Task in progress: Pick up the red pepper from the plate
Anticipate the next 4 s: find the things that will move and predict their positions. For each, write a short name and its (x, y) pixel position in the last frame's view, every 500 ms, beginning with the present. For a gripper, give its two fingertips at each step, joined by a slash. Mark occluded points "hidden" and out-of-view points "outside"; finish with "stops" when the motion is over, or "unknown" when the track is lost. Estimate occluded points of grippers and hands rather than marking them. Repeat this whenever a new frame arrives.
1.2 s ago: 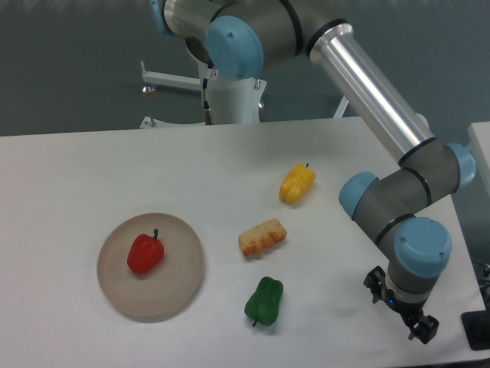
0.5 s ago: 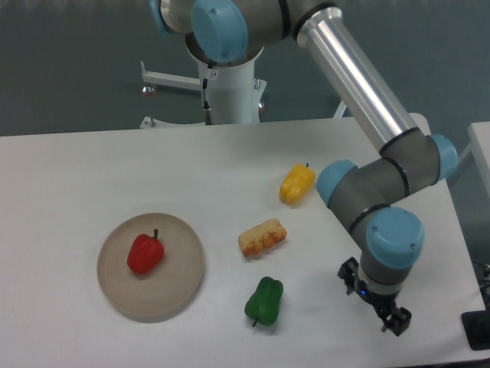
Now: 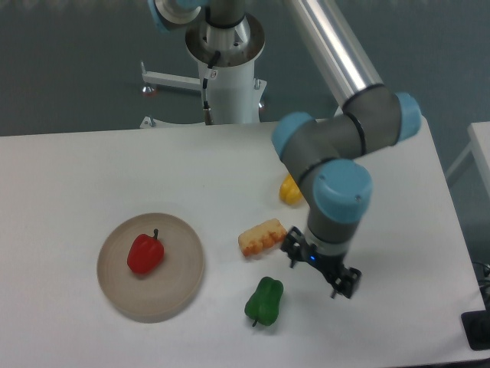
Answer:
red pepper: (145, 254) (145, 254) (145, 254) (145, 254) (145, 254) (145, 254) (150, 253) (155, 252) (231, 246)
gripper: (333, 291)/(295, 264) (266, 262)/(226, 241) (203, 249)/(164, 232) (173, 250)/(135, 233) (167, 253)/(131, 236) (168, 256)/(132, 239) (162, 257)/(136, 245) (156, 255)/(138, 246) (243, 250)/(224, 239)

